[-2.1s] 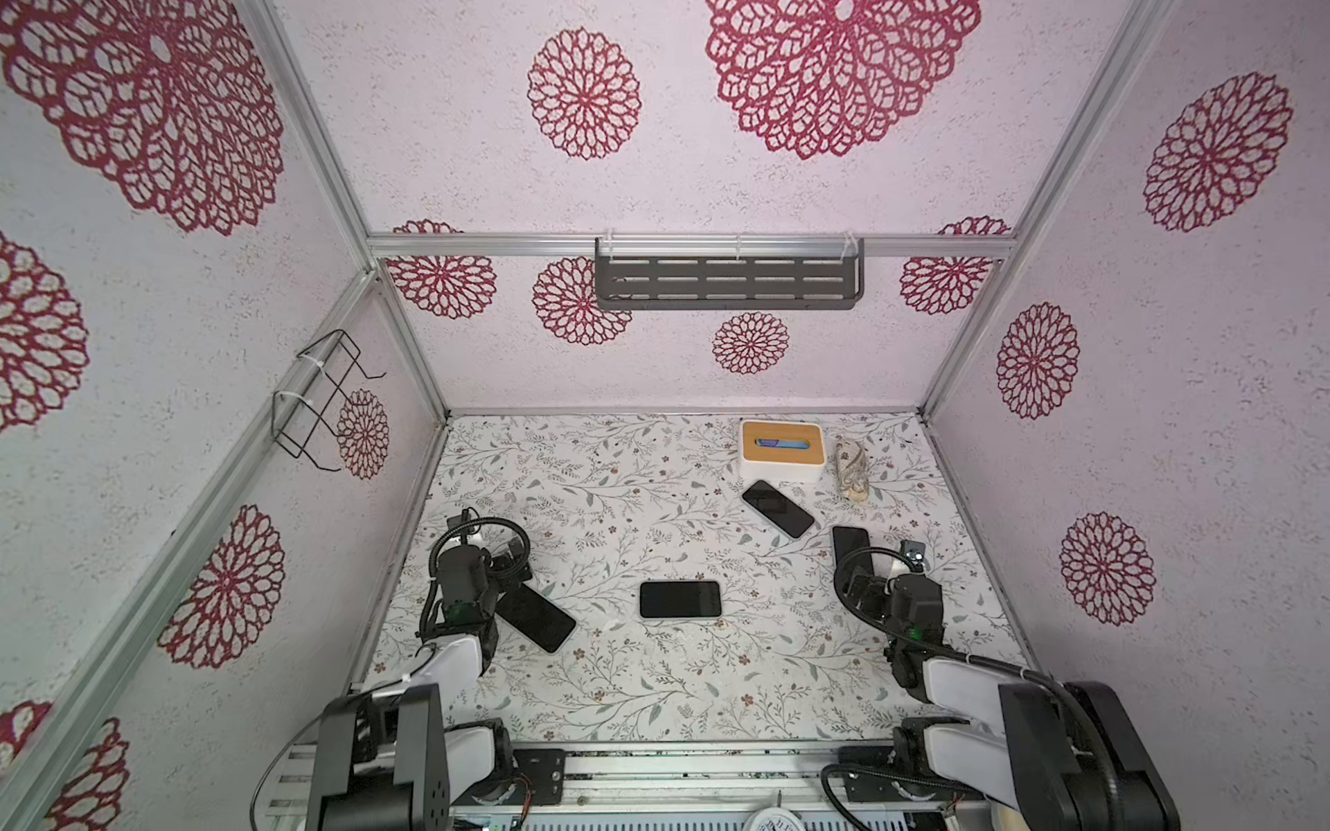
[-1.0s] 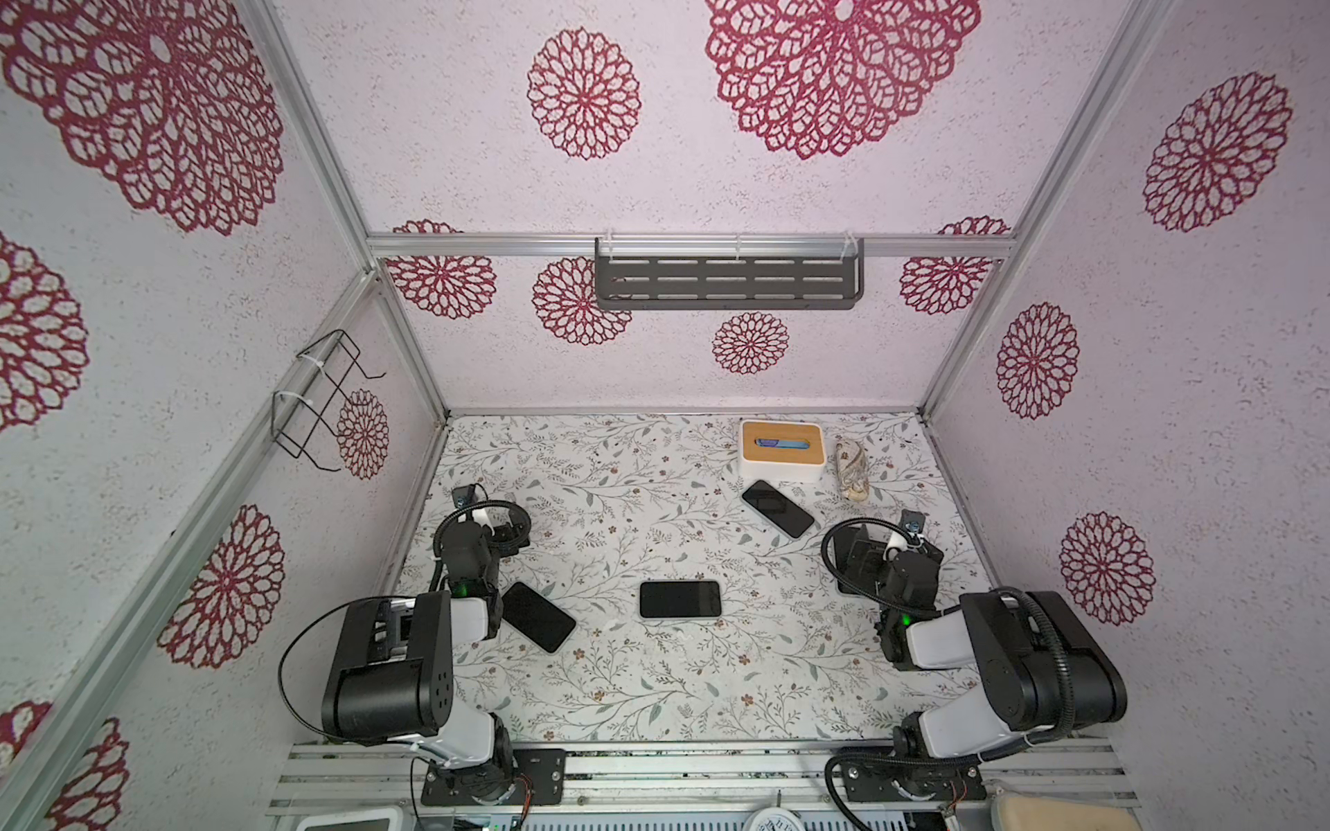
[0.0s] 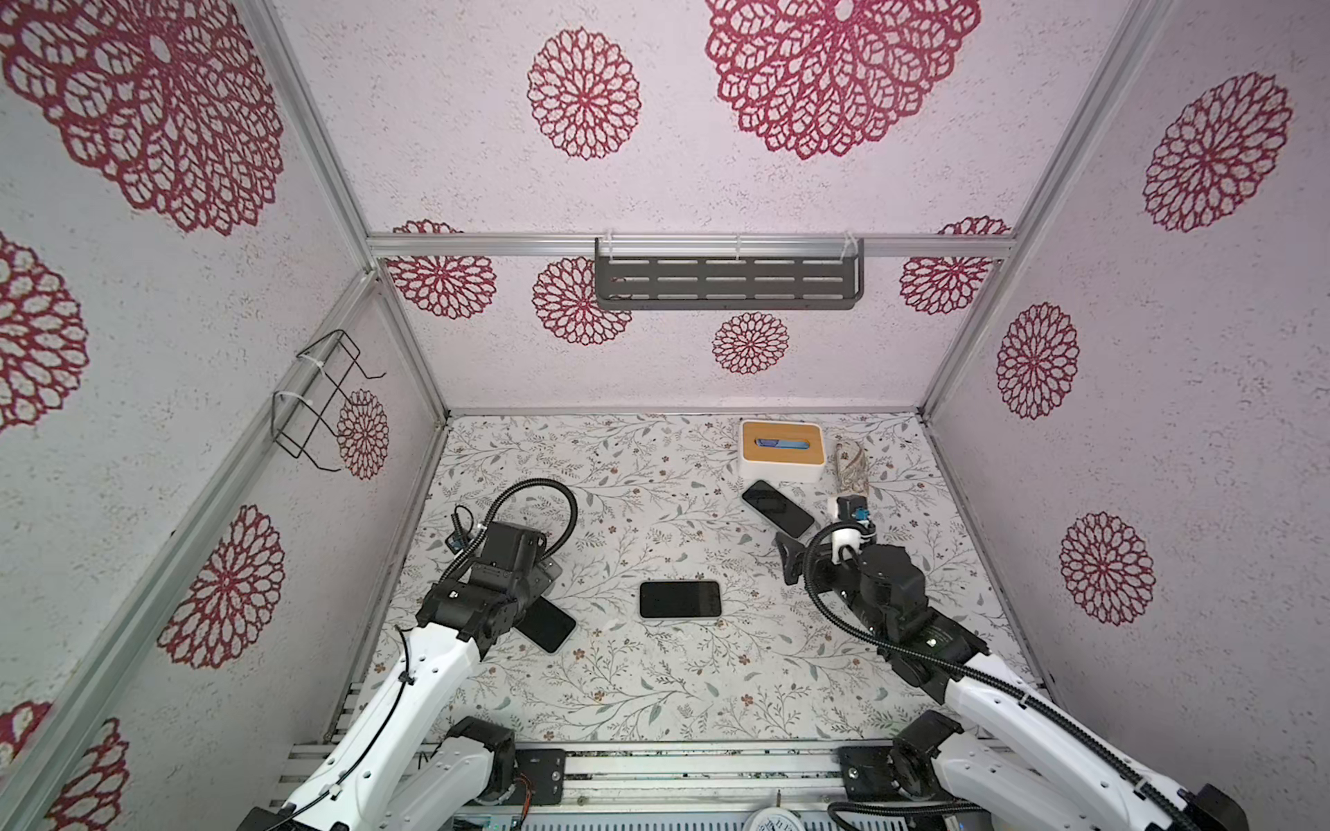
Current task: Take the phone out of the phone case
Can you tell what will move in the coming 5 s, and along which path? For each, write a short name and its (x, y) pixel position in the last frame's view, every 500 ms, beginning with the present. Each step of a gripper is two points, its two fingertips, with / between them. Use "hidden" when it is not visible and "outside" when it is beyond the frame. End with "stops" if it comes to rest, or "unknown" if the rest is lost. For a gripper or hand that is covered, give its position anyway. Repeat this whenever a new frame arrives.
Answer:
black smartphone: (536, 617) (536, 617) (536, 617) (536, 617) (536, 617) (558, 604) (577, 599) (594, 596) (618, 577) (646, 553) (721, 482)
light blue phone case: (536, 617) (536, 617) (536, 617) (536, 617) (536, 617) (558, 604) (577, 599) (594, 596) (618, 577) (646, 553) (721, 482)
robot's left gripper: (501, 604)/(544, 562) (510, 654)/(546, 607) (527, 649)/(558, 601) (528, 651)/(561, 605) (535, 643)/(559, 612) (558, 622)/(583, 591) (573, 613)/(597, 583) (587, 607)/(613, 580) (601, 599)/(626, 573) (600, 561)/(635, 537) (651, 507)/(672, 511)
robot's right gripper: (777, 536)/(828, 527) (666, 593)/(709, 559) (654, 615)/(694, 579) (652, 611)/(694, 575) (645, 613)/(685, 578) (618, 628)/(653, 599) (608, 625)/(634, 613) (613, 606)/(625, 603) (620, 597)/(623, 597) (662, 580)/(665, 580) (737, 521)/(739, 520)

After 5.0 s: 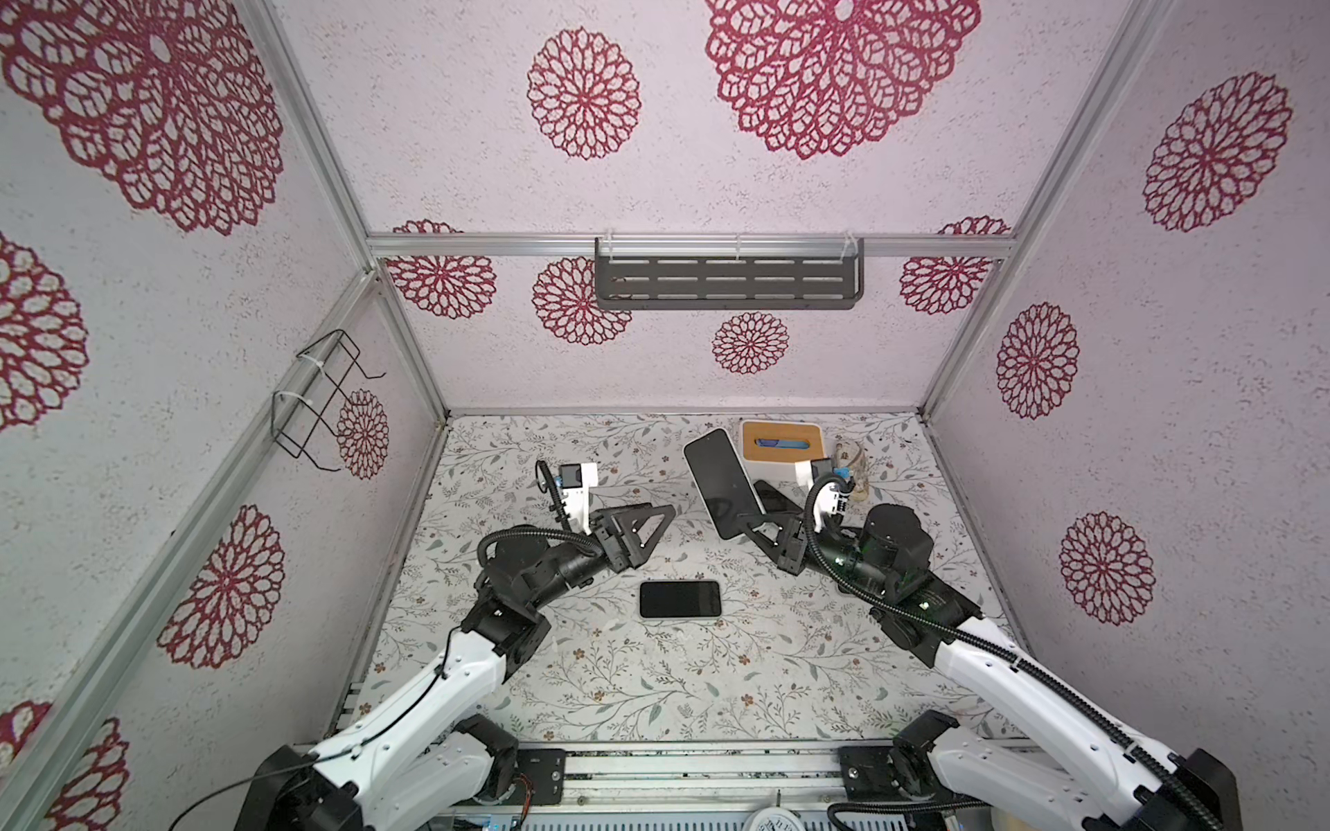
black smartphone: (721, 482) (708, 503) (706, 514) (705, 515) (697, 505) (689, 494) (689, 495) (690, 499) (692, 501) (696, 499) (713, 494)
light blue phone case: (721, 482) (708, 503) (706, 514) (705, 515) (697, 505) (689, 494) (689, 495) (690, 499) (692, 501) (696, 499) (713, 494)
robot's left gripper: (651, 507)/(672, 511) (695, 496)/(699, 504) (700, 506)/(700, 510) (690, 493)/(690, 494) (676, 484)/(677, 484) (674, 486)/(676, 486) (680, 491)/(681, 490) (679, 493)/(681, 492) (680, 496)/(681, 495) (680, 497)/(681, 496) (701, 491)/(701, 489)
robot's right gripper: (737, 521)/(739, 520) (729, 541)/(730, 540) (728, 554)/(729, 552) (736, 570)/(736, 553) (727, 573)/(726, 553) (731, 560)/(730, 546) (725, 554)/(725, 545) (727, 549)/(727, 542) (728, 543)/(728, 540) (727, 547)/(727, 543) (741, 544)/(743, 539)

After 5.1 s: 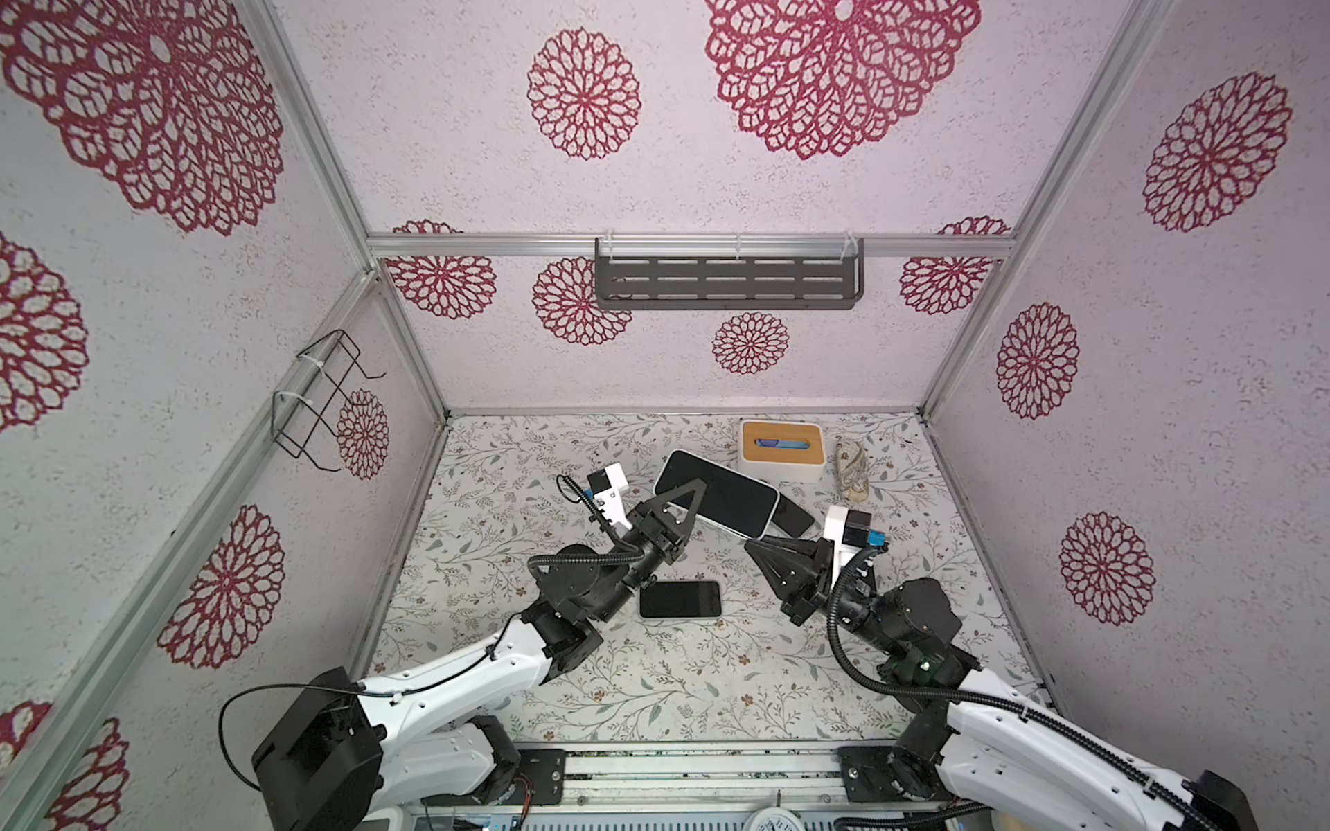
black smartphone: (717, 492) (742, 513) (731, 506) (728, 505) (724, 500) (731, 505) (734, 510) (729, 509) (725, 507) stops
light blue phone case: (717, 492) (742, 513) (731, 506) (728, 505) (724, 500) (731, 505) (734, 510) (729, 509) (725, 507) stops
robot's right gripper: (744, 543)/(746, 537) (760, 538)/(769, 528) (758, 584)/(772, 544) (758, 561)/(766, 537) (754, 551)/(758, 538) (752, 540)/(753, 536) (758, 573)/(766, 541) (761, 566)/(761, 543) (757, 556)/(757, 546) stops

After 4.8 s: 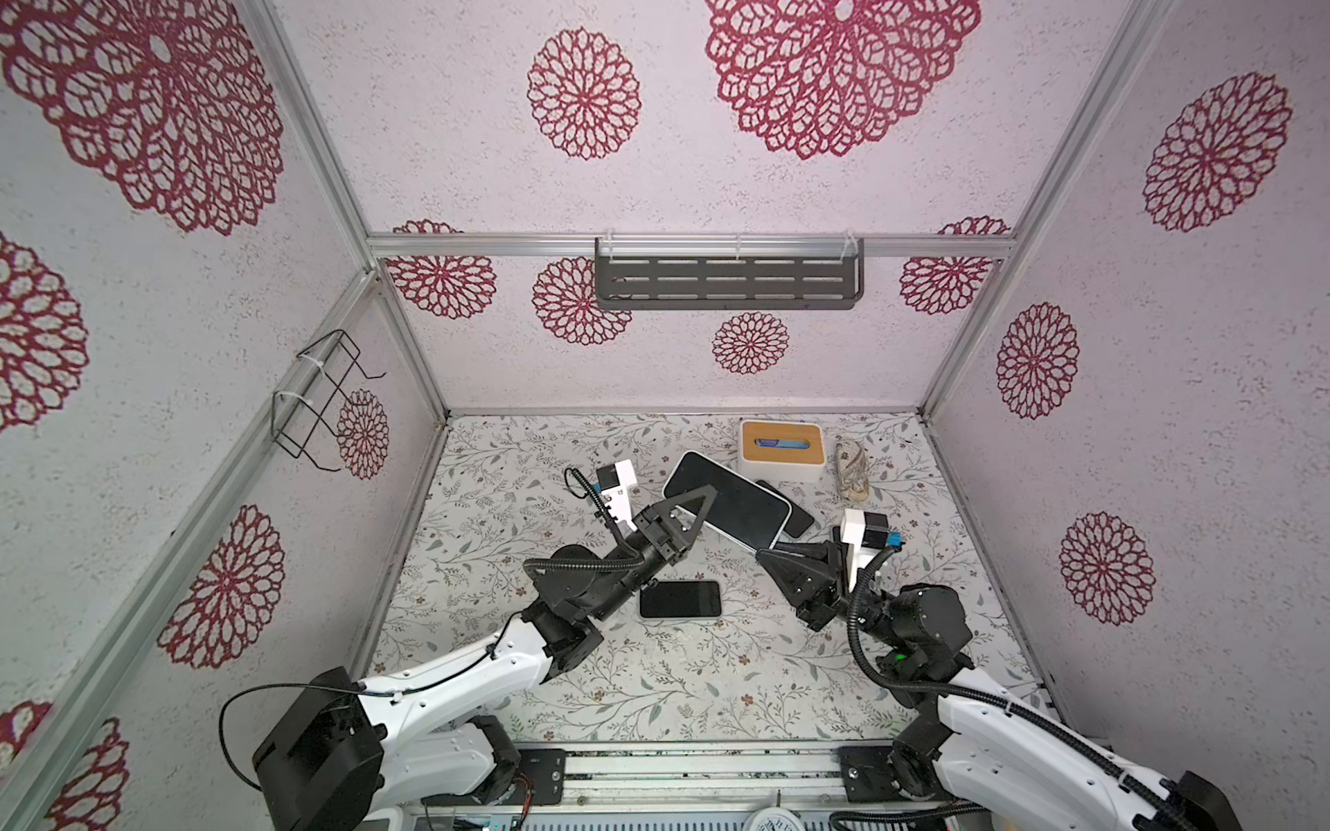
black smartphone: (727, 501) (731, 492) (723, 511) (684, 542) (688, 571) (695, 563) (698, 561) (702, 565) (713, 557) (720, 546) (730, 541)
light blue phone case: (727, 501) (731, 492) (723, 511) (684, 542) (688, 571) (695, 563) (698, 561) (702, 565) (713, 557) (720, 546) (730, 541)
robot's left gripper: (715, 494)/(715, 492) (720, 486)/(720, 484) (711, 498)/(711, 496) (683, 525)/(686, 527) (689, 554)/(692, 558) (697, 546)/(699, 550) (700, 545)/(702, 549) (703, 548)/(705, 552) (720, 538)/(721, 542) (733, 525)/(733, 529) (745, 518)/(746, 520)
robot's right gripper: (757, 551)/(758, 544) (764, 540)/(765, 538) (780, 554)/(798, 529) (748, 578)/(764, 531) (733, 610)/(732, 577) (728, 620)/(723, 591) (728, 615)/(725, 596) (728, 612)/(727, 606) (730, 615)/(728, 608) (724, 609)/(722, 601) (716, 603)/(714, 595)

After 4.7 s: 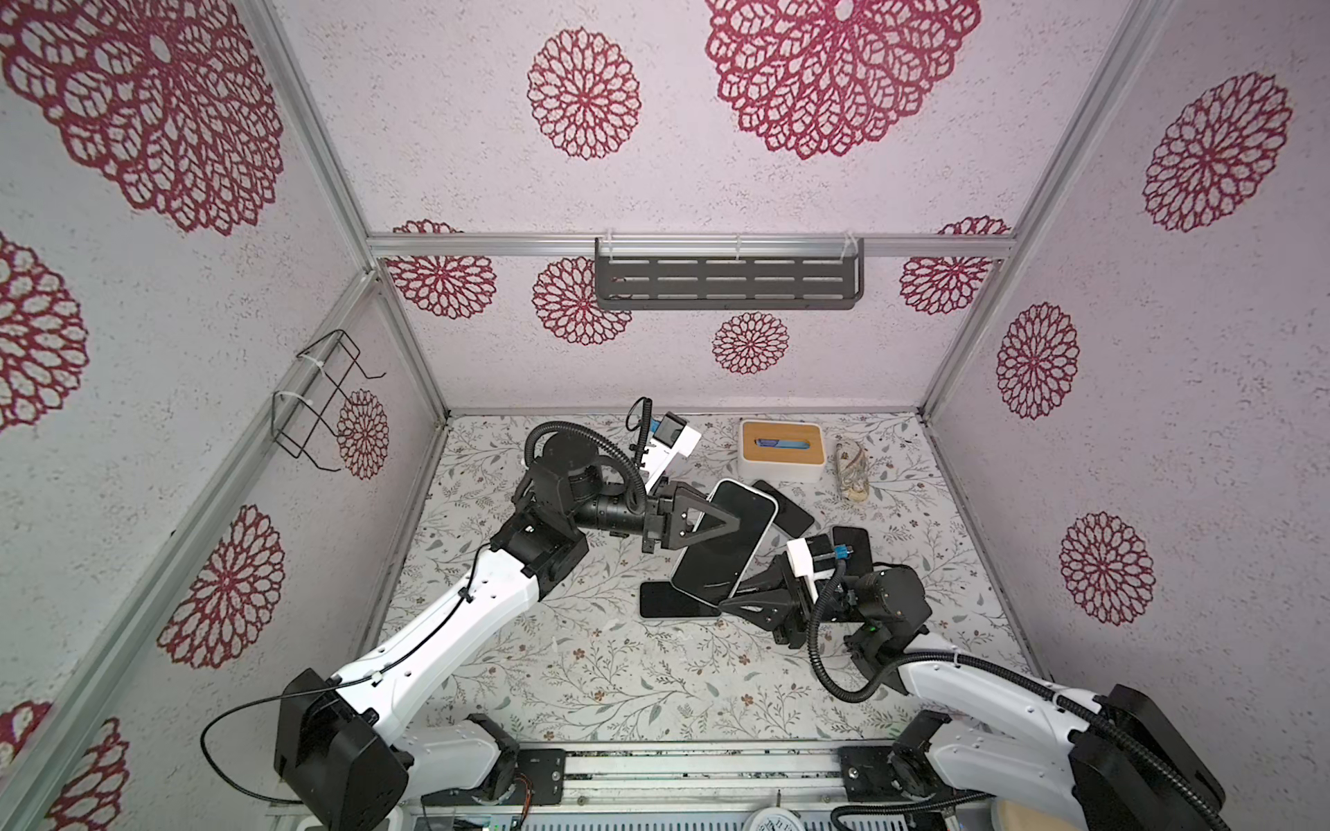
black smartphone: (723, 542) (734, 540) (745, 537) (752, 527) (756, 511) (747, 515) (745, 510) (747, 507) (750, 505) (754, 512) (753, 520)
light blue phone case: (723, 542) (734, 540) (745, 537) (752, 527) (756, 511) (747, 515) (745, 510) (747, 507) (750, 505) (754, 512) (753, 520)
robot's left gripper: (738, 521)/(738, 524) (751, 519)/(751, 521) (767, 516)/(768, 518) (777, 514)/(777, 514) (774, 491)/(775, 490) (762, 491)/(764, 490) (754, 481)/(756, 480) (759, 483)/(760, 482) (762, 483)/(763, 482) (765, 486)/(766, 485) (764, 497)/(766, 496)
robot's right gripper: (719, 606)/(717, 598) (716, 602)/(715, 594) (722, 597)/(721, 588) (729, 592)/(730, 583) (745, 576)/(750, 563) (787, 572)/(798, 545) (758, 582)/(762, 559) (751, 583)/(754, 563) (750, 577)/(753, 558) (758, 564)/(760, 548) (756, 556)/(756, 555)

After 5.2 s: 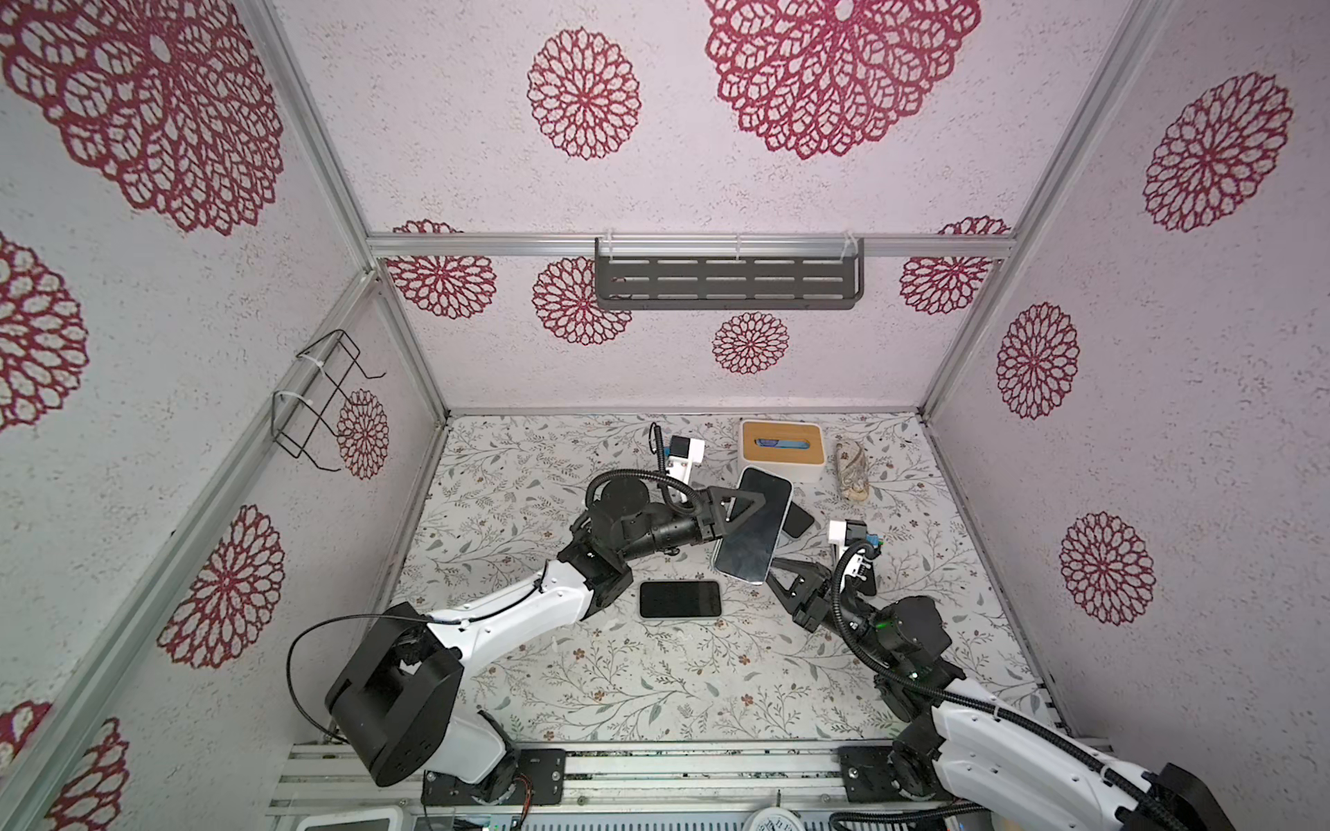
black smartphone: (752, 524) (749, 537) (745, 551) (742, 565) hidden hidden hidden hidden (633, 582) (611, 560) (588, 538)
light blue phone case: (752, 524) (749, 537) (745, 551) (742, 565) hidden hidden hidden hidden (724, 555) (699, 535) (673, 515)
robot's left gripper: (757, 505)/(765, 502) (733, 535)/(754, 523) (710, 541)/(737, 530) (717, 552)/(760, 575) (713, 568)/(753, 602) (729, 569)/(747, 588) (736, 577)/(741, 583) (722, 576)/(727, 580) (662, 555)/(667, 558) (592, 551)/(596, 554) (589, 552)/(593, 555)
robot's right gripper: (755, 561)/(756, 560) (747, 574)/(748, 574) (746, 583)/(747, 584) (746, 585)/(746, 585) (746, 585)/(747, 585) (747, 585)/(748, 585) (748, 588)/(749, 588) (747, 593)/(748, 593) (740, 582)/(741, 583) (709, 557)/(710, 558) (678, 547)/(679, 547)

